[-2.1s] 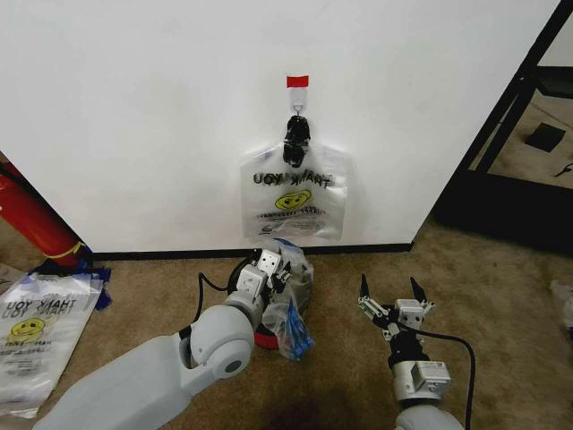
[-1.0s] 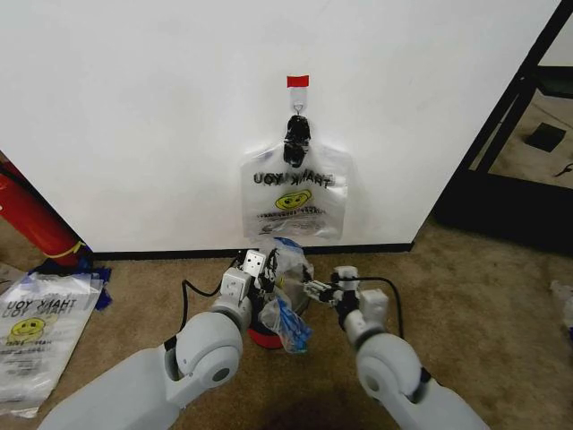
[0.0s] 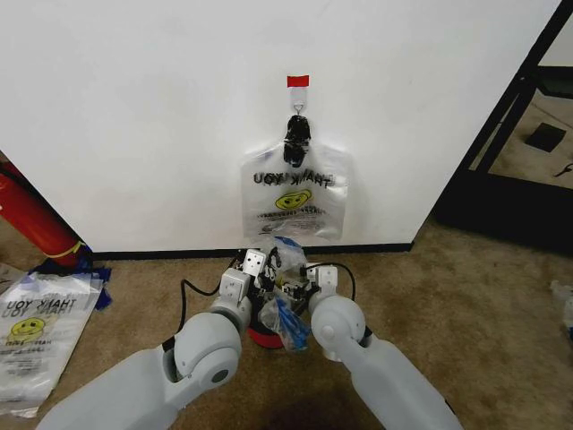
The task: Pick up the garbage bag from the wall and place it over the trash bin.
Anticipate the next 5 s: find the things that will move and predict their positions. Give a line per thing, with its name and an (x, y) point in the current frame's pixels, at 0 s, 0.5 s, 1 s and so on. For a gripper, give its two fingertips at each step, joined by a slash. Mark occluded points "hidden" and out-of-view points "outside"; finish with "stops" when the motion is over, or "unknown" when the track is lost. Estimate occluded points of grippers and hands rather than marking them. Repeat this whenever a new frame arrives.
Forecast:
clear plastic bag with blue handles: (284, 292) (284, 293) (283, 295) (285, 295) (290, 292) (293, 294) (296, 297) (295, 303) (290, 303) (286, 305) (284, 307)
red trash bin with black rim: (269, 298) (269, 298) (268, 299) (271, 300) (282, 301) (289, 305) (292, 309) (290, 314) (285, 315) (281, 317) (280, 320)
robot's left gripper: (269, 256)/(269, 256) (269, 257)/(269, 257) (269, 259)/(269, 259) (267, 257)/(267, 257) (249, 249)/(249, 249) (233, 260)/(233, 260) (237, 255)/(253, 261) (262, 243)/(293, 267) (266, 256)/(285, 271) (256, 260)/(271, 273) (264, 268)/(264, 269)
robot's right gripper: (318, 283)/(288, 283) (311, 290)/(290, 289) (303, 291)/(299, 291) (303, 291)/(303, 291) (326, 285)/(326, 285) (328, 297)/(327, 297) (330, 302)/(330, 302) (328, 306)/(327, 306) (323, 305)/(323, 305) (319, 306)/(319, 306) (318, 308)/(318, 308)

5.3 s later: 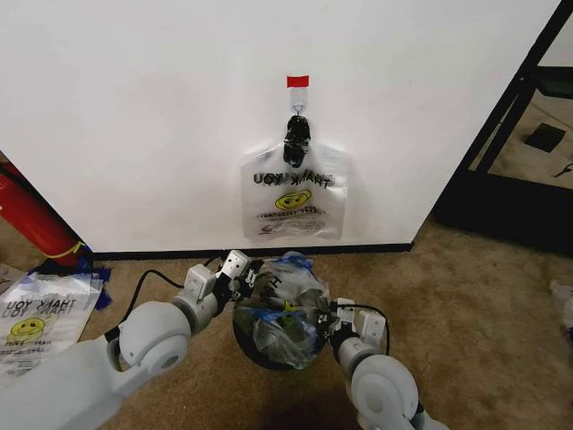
clear plastic bag with blue handles: (283, 308) (279, 313) (280, 313) (289, 308) (303, 304) (306, 302) (305, 301) (306, 298) (308, 296) stops
red trash bin with black rim: (279, 322) (279, 323) (283, 320) (293, 313) (304, 308) (306, 307) (305, 306) (307, 303) (310, 300) (312, 299) (315, 299)
robot's left gripper: (260, 261)/(260, 261) (237, 262)/(237, 262) (231, 279)/(231, 279) (235, 278)/(238, 279) (242, 238)/(265, 250) (292, 284)/(322, 316) (295, 292)/(313, 311) (299, 303)/(302, 306) (309, 310)/(309, 310) (300, 360)/(300, 360) (293, 358)/(293, 358)
robot's right gripper: (319, 311)/(318, 311) (319, 315)/(319, 315) (321, 304)/(321, 304) (332, 300)/(332, 300) (341, 304)/(341, 304) (341, 303)/(341, 303) (341, 302)/(340, 302) (338, 301)/(338, 301) (341, 301)/(341, 301) (350, 297)/(350, 297) (353, 300)/(353, 300)

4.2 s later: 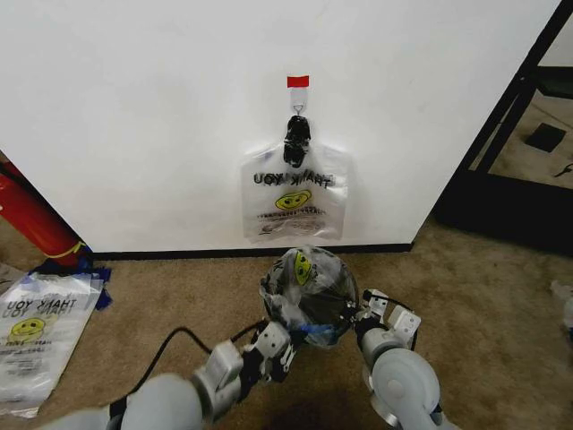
clear plastic bag with blue handles: (308, 295) (310, 297) (312, 299) (312, 301) (319, 299) (324, 296) (327, 293) (327, 293) (327, 294) (325, 295) (321, 297)
red trash bin with black rim: (311, 298) (314, 299) (316, 299) (317, 300) (323, 296) (327, 293) (328, 293) (328, 294) (328, 296) (325, 297) (321, 298)
robot's left gripper: (305, 326)/(306, 326) (295, 364)/(296, 364) (297, 360)/(297, 360) (291, 359)/(294, 362) (267, 340)/(287, 356) (258, 301)/(294, 319) (310, 299)/(326, 306) (328, 302)/(328, 302) (324, 295)/(324, 296) (335, 288)/(335, 288) (328, 290)/(328, 290)
robot's right gripper: (345, 299)/(345, 299) (351, 298)/(351, 298) (353, 303)/(353, 303) (353, 305)/(352, 305) (360, 301)/(360, 301) (365, 293)/(365, 293) (366, 295)/(366, 295) (367, 292)/(367, 292) (370, 290)/(370, 290) (367, 294)/(367, 294) (362, 293)/(361, 293)

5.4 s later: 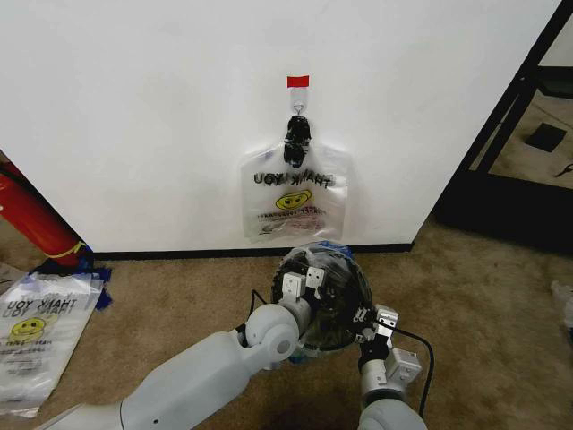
clear plastic bag with blue handles: (321, 298) (317, 303) (316, 301) (314, 303) (311, 305) (309, 307) (307, 309) (308, 310) (306, 311) (304, 313) (301, 314)
red trash bin with black rim: (321, 298) (318, 301) (317, 298) (315, 303) (312, 305) (310, 307) (308, 309) (308, 310) (307, 311) (304, 313) (303, 314)
robot's left gripper: (334, 285)/(334, 285) (335, 286)/(335, 286) (318, 284)/(318, 284) (325, 306)/(325, 306) (333, 296)/(333, 296) (311, 283)/(312, 283) (334, 291)/(334, 291) (335, 306)/(335, 306) (318, 296)/(318, 296) (336, 318)/(337, 318) (320, 287)/(320, 287)
robot's right gripper: (363, 294)/(362, 294) (360, 297)/(359, 297) (359, 294)/(359, 294) (357, 296)/(357, 296) (352, 299)/(352, 299) (350, 298)/(350, 298) (349, 303)/(349, 303) (349, 303)/(349, 302) (349, 304)/(349, 304) stops

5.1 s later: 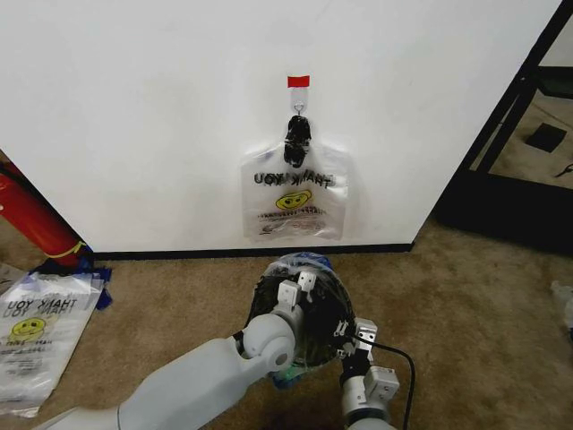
clear plastic bag with blue handles: (301, 314) (301, 314) (310, 305) (302, 307) (304, 303) (320, 297) stops
red trash bin with black rim: (303, 314) (303, 314) (311, 303) (304, 303) (307, 299) (321, 295) stops
robot's left gripper: (325, 280)/(325, 280) (324, 301)/(324, 301) (311, 286)/(311, 286) (290, 255)/(299, 259) (216, 291)/(244, 291) (243, 337)/(268, 341) (274, 346)/(281, 347) (267, 339)/(271, 339) (276, 346)/(290, 350) (284, 346)/(285, 346) (287, 316)/(287, 316)
robot's right gripper: (344, 305)/(343, 305) (346, 306)/(345, 306) (351, 300)/(351, 300) (337, 310)/(337, 310) (342, 306)/(342, 306) (354, 304)/(354, 304) (357, 307)/(357, 307) (359, 308)/(359, 308) (361, 308)/(360, 308) (359, 307)/(359, 307) (355, 312)/(355, 312)

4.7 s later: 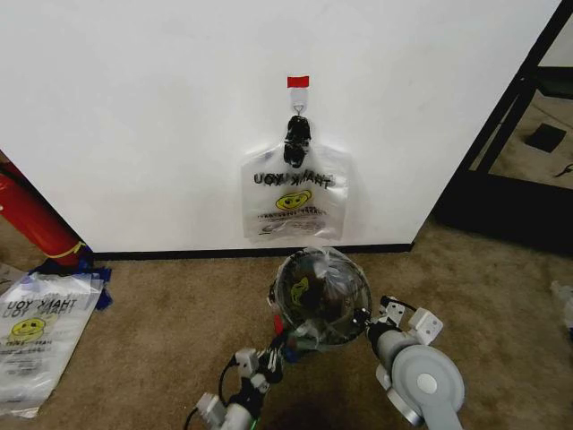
clear plastic bag with blue handles: (320, 299) (320, 296) (322, 298) (323, 297) (323, 296) (323, 295) (320, 297) (317, 297) (318, 294) (310, 297) (294, 305)
red trash bin with black rim: (321, 298) (321, 296) (324, 296) (324, 295) (325, 294) (325, 293) (321, 296) (318, 295) (321, 292) (313, 296) (296, 305)
robot's left gripper: (286, 336)/(286, 336) (287, 318)/(287, 318) (264, 341)/(281, 343) (245, 328)/(276, 330) (247, 340)/(278, 350) (244, 343)/(276, 356) (259, 325)/(290, 332) (256, 325)/(286, 332) (261, 334)/(294, 350) (236, 315)/(272, 325) (210, 295)/(246, 300)
robot's right gripper: (356, 309)/(356, 309) (354, 313)/(354, 313) (357, 310)/(357, 310) (358, 308)/(357, 308) (360, 307)/(360, 307) (360, 306)/(359, 306) (356, 309)/(356, 309) (352, 310)/(352, 310) (357, 306)/(357, 306) (344, 313)/(343, 313) (336, 313)/(329, 308)

